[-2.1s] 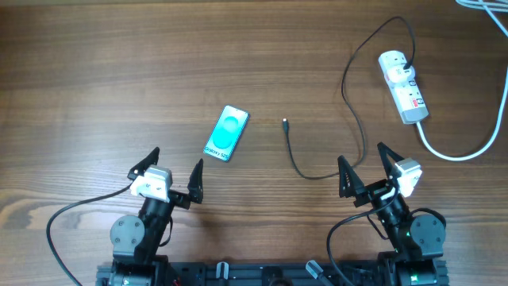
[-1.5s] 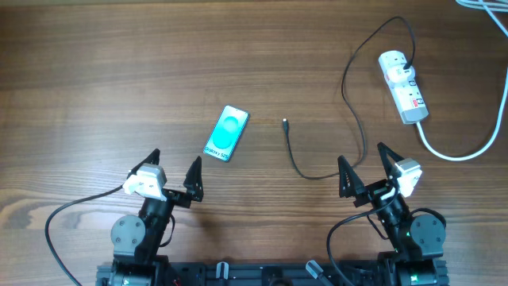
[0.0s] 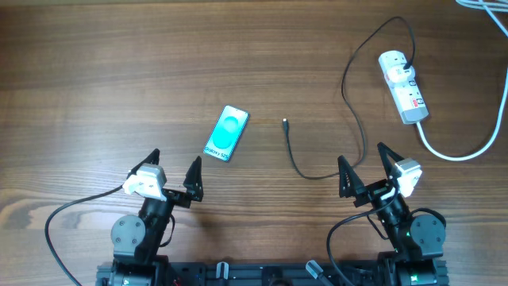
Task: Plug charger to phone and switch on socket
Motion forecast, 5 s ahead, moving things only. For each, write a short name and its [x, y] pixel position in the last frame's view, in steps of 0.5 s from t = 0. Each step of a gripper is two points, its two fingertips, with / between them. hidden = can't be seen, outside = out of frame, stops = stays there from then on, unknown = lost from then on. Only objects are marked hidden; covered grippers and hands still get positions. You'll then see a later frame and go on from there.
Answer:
robot's left gripper: [159, 150]/[198, 157] [159, 150]/[198, 157] [159, 150]/[198, 157] [159, 150]/[198, 157] [159, 150]/[198, 157] [159, 150]/[198, 157] [159, 150]/[198, 157] [157, 148]/[197, 155] [144, 139]/[188, 145] [183, 109]/[218, 102] [209, 125]/[244, 127]
robot's right gripper: [341, 157]/[378, 144] [341, 157]/[378, 144] [341, 157]/[378, 144] [341, 157]/[378, 144] [341, 157]/[378, 144] [341, 157]/[378, 144] [341, 157]/[378, 144] [341, 157]/[378, 144] [342, 146]/[379, 135] [322, 123]/[354, 128] [319, 129]/[350, 138]

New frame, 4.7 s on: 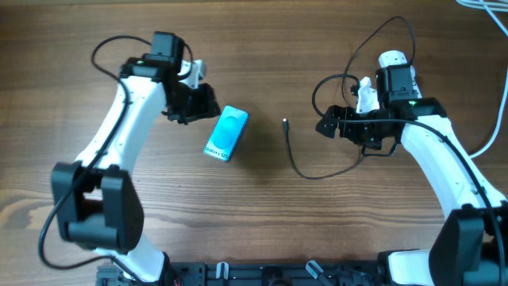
phone with turquoise screen: [226, 133] [226, 133] [228, 134] [229, 135] [231, 136] [233, 137] [239, 138] [243, 135] [242, 113] [240, 95] [238, 85]
robot's left gripper: [205, 115]/[220, 113] [212, 129]/[245, 132] [218, 133]/[244, 136] [218, 132]/[252, 133] [221, 132]/[245, 133] [225, 135]/[246, 132] [236, 141]/[254, 133] [236, 140]/[254, 133] [236, 124]/[252, 114] [249, 91]/[248, 86] [246, 79]/[246, 75]
robot's right gripper: [318, 127]/[349, 136] [319, 131]/[350, 140] [319, 130]/[350, 141] [319, 130]/[350, 140] [319, 131]/[350, 142] [301, 132]/[330, 139] [234, 154]/[257, 153] [241, 147]/[248, 147] [255, 123]/[255, 123] [244, 109]/[244, 109] [242, 96]/[242, 96]

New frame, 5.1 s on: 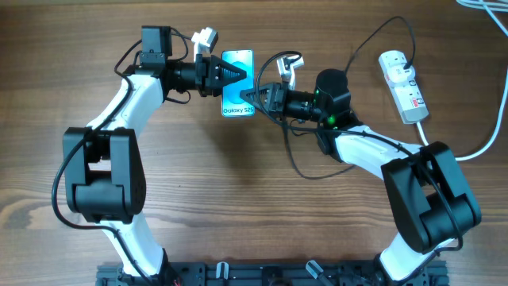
phone with turquoise screen: [238, 83] [237, 87] [237, 87] [239, 86] [221, 129] [226, 145] [228, 145] [228, 149] [221, 117] [221, 113] [221, 113]
robot's left gripper: [246, 79]/[246, 75] [247, 79]/[247, 77] [247, 79]/[247, 76] [248, 79]/[249, 79] [222, 124]/[224, 124] [224, 139]/[227, 139] [227, 145]/[230, 144] [227, 147]/[228, 147] [226, 113]/[226, 112] stops
robot's right gripper: [242, 96]/[242, 96] [241, 100]/[241, 100] [241, 98]/[241, 99] [241, 100]/[246, 104] [257, 123]/[277, 127] [260, 122]/[280, 127] [260, 122]/[280, 127] [260, 123]/[280, 127] [285, 126]/[303, 127] [297, 165]/[303, 164] [299, 143]/[312, 141]

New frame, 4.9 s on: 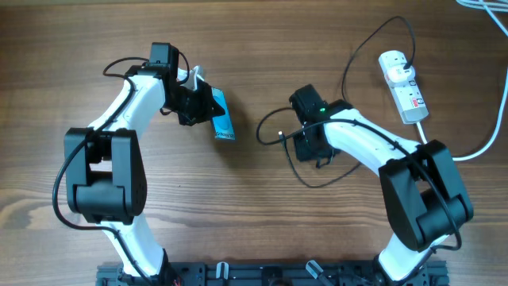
robot's right gripper: [304, 154]/[317, 152] [286, 131]/[298, 127] [280, 135]/[295, 129] [289, 144]/[303, 140] [282, 127]/[303, 120] [286, 144]/[301, 138] [273, 128]/[297, 119] [284, 141]/[304, 136] [277, 141]/[302, 131] [291, 144]/[319, 137] [297, 137]/[303, 135]

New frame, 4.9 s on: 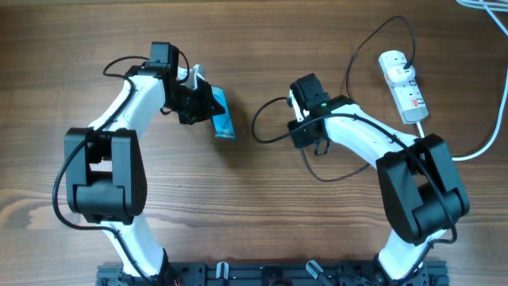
phone with turquoise screen: [221, 111] [221, 111] [221, 111] [224, 91] [218, 72] [203, 71] [200, 73] [205, 63] [217, 44] [230, 51] [234, 53]
black charger cable: [356, 108] [356, 106] [356, 106] [346, 107] [345, 110] [361, 114] [371, 116] [356, 115] [330, 110] [324, 103] [323, 101]
robot's left gripper: [223, 112]/[224, 111] [223, 112]/[224, 111] [223, 112]/[224, 111] [230, 96]/[231, 96] [225, 56]/[225, 56] [205, 69]/[206, 68] [205, 70]/[205, 70] [205, 70]/[205, 70] [231, 45]/[231, 44] [236, 48]/[236, 48] [237, 51]/[237, 50]
robot's right gripper: [297, 137]/[307, 133] [289, 134]/[300, 131] [293, 128]/[305, 125] [301, 134]/[302, 134] [254, 137]/[255, 137] [324, 150]/[325, 150] [317, 154]/[330, 152] [319, 157]/[319, 157] [251, 137]/[251, 137] [243, 114]/[243, 114] [243, 111]/[243, 110]

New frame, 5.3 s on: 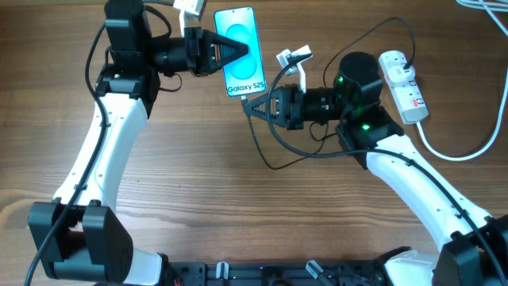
phone with turquoise screen: [240, 52] [237, 46] [237, 46] [237, 46] [237, 45] [235, 42] [234, 40] [240, 45] [238, 45] [246, 56] [239, 105]
black charger cable: [324, 100] [325, 98] [325, 98] [325, 98] [325, 97] [324, 96] [324, 95] [325, 97] [325, 96] [327, 102] [334, 115]
robot's left gripper: [246, 50]/[247, 50] [244, 44]/[244, 44] [244, 44]/[244, 44] [244, 44]/[244, 44] [244, 44]/[244, 44] [244, 44]/[244, 44] [242, 40]/[242, 40] [247, 43]/[247, 43] [246, 43]/[246, 43] [252, 51]/[252, 51] [243, 103]/[244, 102]
robot's right gripper: [245, 108]/[245, 107] [248, 103]/[248, 103] [248, 103]/[248, 103] [248, 101]/[248, 101] [248, 101]/[248, 101] [248, 101]/[248, 101] [247, 93]/[247, 93] [249, 108]/[248, 103] [247, 102]/[247, 102] [246, 94]/[250, 92] [293, 76]/[302, 85]

